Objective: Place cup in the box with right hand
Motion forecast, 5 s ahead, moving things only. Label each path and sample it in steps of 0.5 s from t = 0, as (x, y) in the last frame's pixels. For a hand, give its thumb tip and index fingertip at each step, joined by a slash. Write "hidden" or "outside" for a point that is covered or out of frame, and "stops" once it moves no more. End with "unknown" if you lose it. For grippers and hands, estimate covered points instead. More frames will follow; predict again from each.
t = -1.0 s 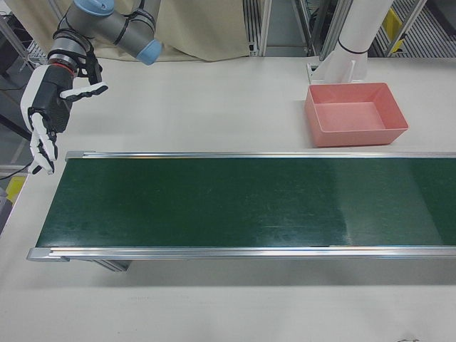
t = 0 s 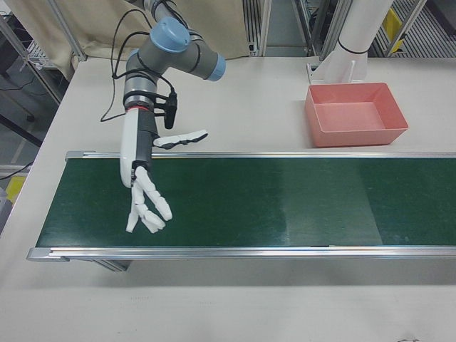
blue plastic cup: hidden hidden hidden hidden hidden hidden hidden (447, 192) (430, 191) (401, 191) (372, 191)
white five-fingered robot hand: (207, 133)/(170, 218) (271, 144)/(245, 219) (316, 153)/(298, 222) (320, 157)/(303, 227) (323, 160)/(307, 231) (323, 160)/(306, 230) (323, 160)/(305, 230) (320, 162)/(304, 232) (322, 162)/(307, 231) (327, 162)/(314, 230) (332, 161)/(320, 229)

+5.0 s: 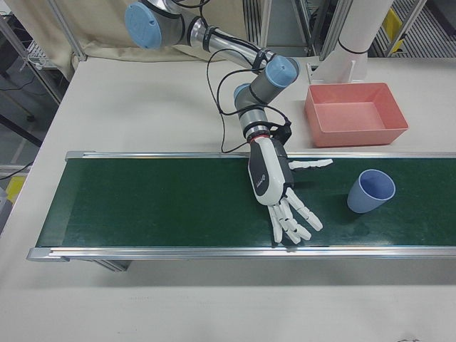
blue plastic cup: (370, 191) (346, 189) (322, 187) (317, 169) (344, 125) (371, 80) (373, 71) (362, 89) (349, 110) (341, 123) (341, 123)
white five-fingered robot hand: (332, 161)/(321, 229) (331, 167)/(322, 224) (331, 173)/(323, 219) (338, 159)/(334, 198) (358, 111)/(363, 151) (378, 63)/(391, 104) (379, 55)/(391, 91) (378, 49)/(391, 92) (378, 39)/(395, 93) (344, 41)/(354, 105) (256, 59)/(241, 134)

